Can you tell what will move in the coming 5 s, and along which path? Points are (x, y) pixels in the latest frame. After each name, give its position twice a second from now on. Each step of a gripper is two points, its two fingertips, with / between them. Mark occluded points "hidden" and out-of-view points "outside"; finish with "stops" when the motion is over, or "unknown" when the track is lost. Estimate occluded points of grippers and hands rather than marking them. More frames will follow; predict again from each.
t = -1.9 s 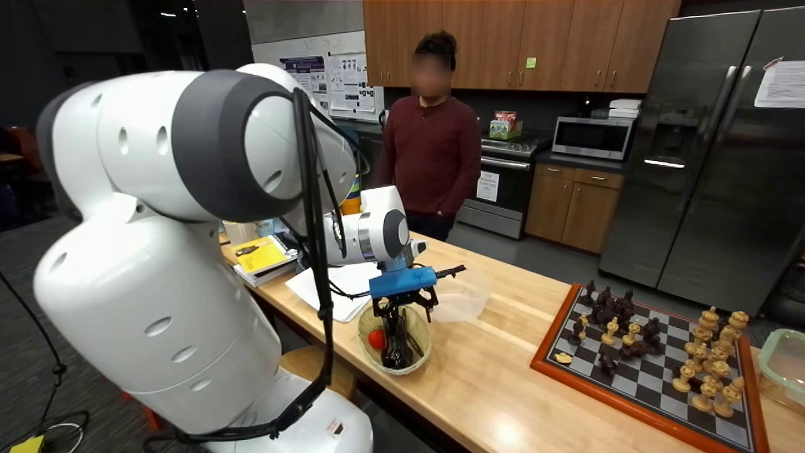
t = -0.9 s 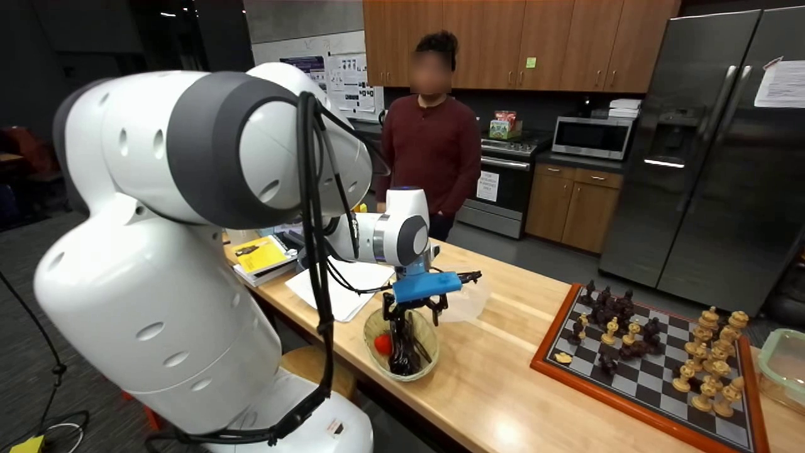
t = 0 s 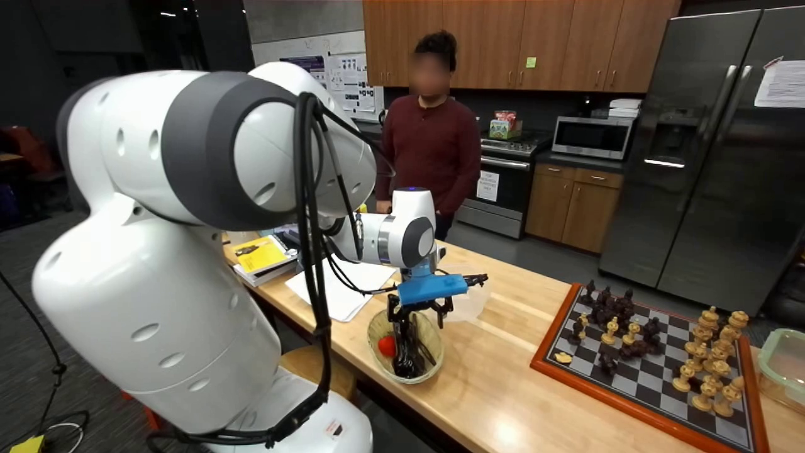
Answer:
gripper: (439, 327)/(405, 334) (445, 328)/(410, 334) (451, 326)/(415, 332) (452, 325)/(417, 331) (453, 326)/(418, 331) (455, 330)/(419, 331) (458, 332)/(422, 332) (459, 332)/(423, 332) (460, 336)/(424, 333) (464, 340)/(428, 336) (469, 344)/(433, 341)

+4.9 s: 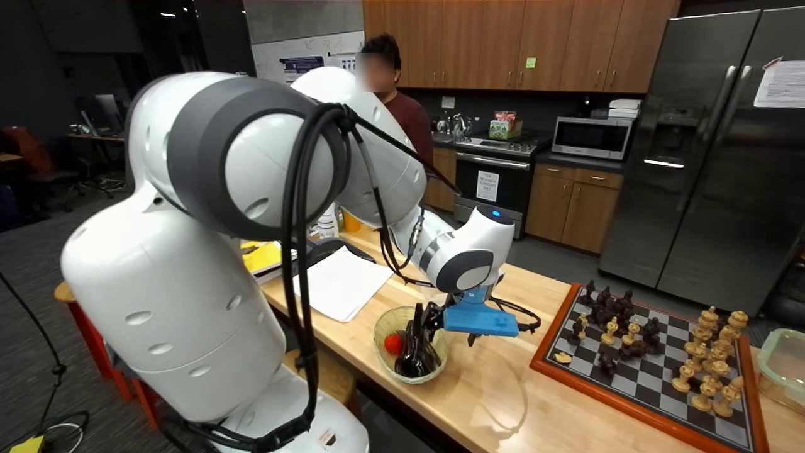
gripper: (468, 343)/(432, 340) (467, 347)/(437, 344) (456, 347)/(447, 346) (452, 341)/(447, 340) (452, 340)/(447, 340) (452, 340)/(447, 339) (450, 338)/(445, 338) (446, 335)/(442, 335) (446, 335)/(441, 335) (443, 327)/(438, 328) (437, 317)/(432, 318)

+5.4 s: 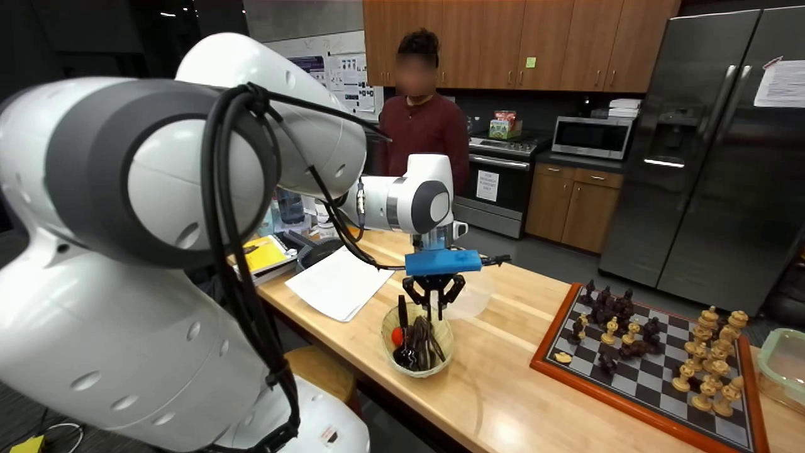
woven wicker basket: (418, 340) (418, 340) (418, 340) (418, 340) (418, 340) (418, 340) (420, 341) (428, 344) stops
small red ball: (400, 337) (400, 337) (400, 337) (400, 337) (400, 337) (401, 337) (405, 337) (412, 338) stops
gripper: (440, 319)/(431, 320) (437, 323)/(410, 327) (430, 300)/(396, 311) (414, 298)/(381, 310) (380, 319)/(346, 329) (380, 324)/(347, 332) (382, 322)/(349, 330) (396, 320)/(363, 329) (401, 315)/(368, 326) (406, 302)/(372, 311) (428, 305)/(395, 307)

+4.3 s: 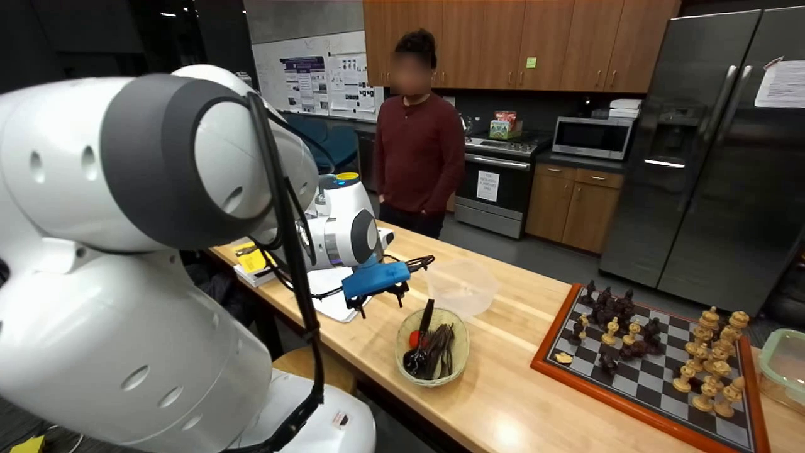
gripper: (400, 306)/(367, 316) (422, 303)/(389, 307) (432, 307)/(400, 307) (428, 311)/(397, 312) (420, 326)/(389, 327) (421, 327)/(389, 329) (419, 325)/(388, 327) (412, 322)/(381, 325) (414, 323)/(383, 326) (421, 328)/(390, 329) (421, 328)/(390, 329)

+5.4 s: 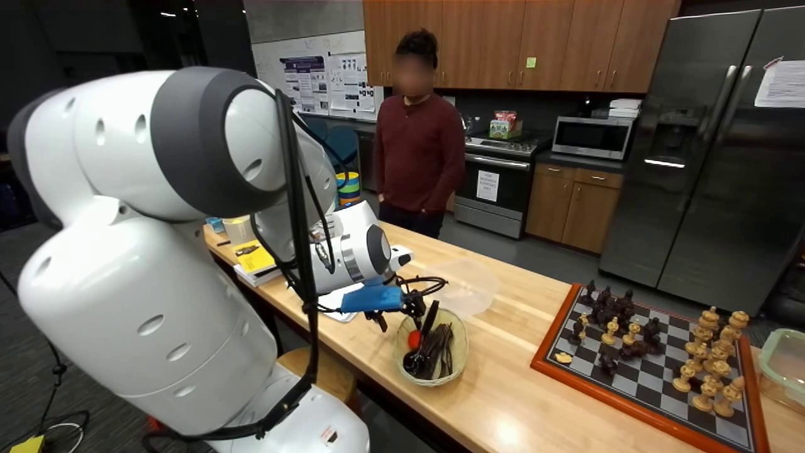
woven wicker basket: (433, 346) (431, 347) (430, 342) (428, 336) (438, 336) (439, 336) (440, 336) (436, 323) (440, 315) (443, 303) (436, 280)
small red ball: (418, 340) (415, 341) (413, 337) (411, 333) (418, 333) (419, 332) (420, 331) (416, 319) (418, 314) (419, 303) hidden
dark plastic cutlery: (429, 347) (428, 348) (427, 342) (427, 336) (436, 338) (439, 337) (440, 337) (436, 325) (440, 317) (442, 301) hidden
gripper: (419, 327)/(388, 330) (420, 329)/(388, 332) (418, 332)/(391, 334) (410, 329)/(400, 330) (412, 327)/(409, 328) (413, 326)/(410, 326) (413, 322)/(410, 323) (409, 311)/(406, 312) (412, 307)/(410, 308) (414, 309)/(411, 312) (407, 290)/(405, 293)

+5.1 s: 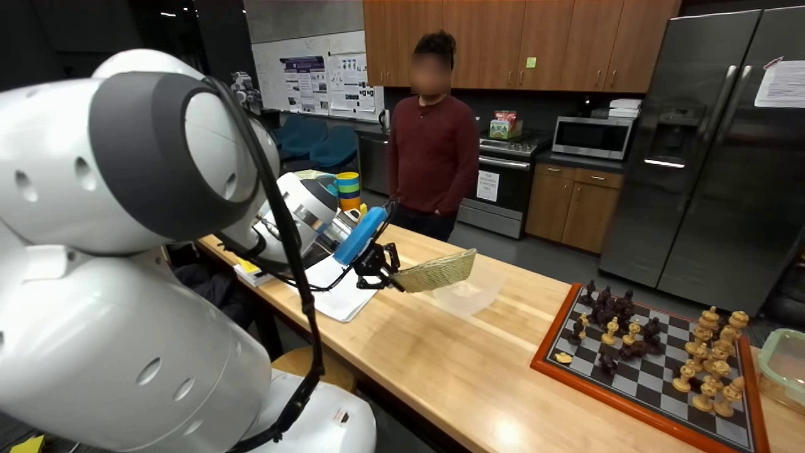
woven wicker basket: (434, 273) (438, 267) (443, 260) (447, 255) (447, 262) (447, 270) (447, 276) (445, 277) (442, 276) (437, 275) (434, 274)
clear plastic container: (465, 286) (465, 286) (465, 286) (465, 286) (464, 286) (464, 287) (462, 286) (456, 282) (451, 279) stops
gripper: (406, 287)/(404, 290) (405, 278)/(403, 281) (409, 265)/(408, 267) (414, 266)/(412, 268) (421, 275)/(419, 277) (419, 278)/(417, 280) (411, 280)/(409, 282) (410, 280)/(408, 282) (410, 279)/(407, 281) (400, 280)/(397, 282) (394, 287)/(392, 288)

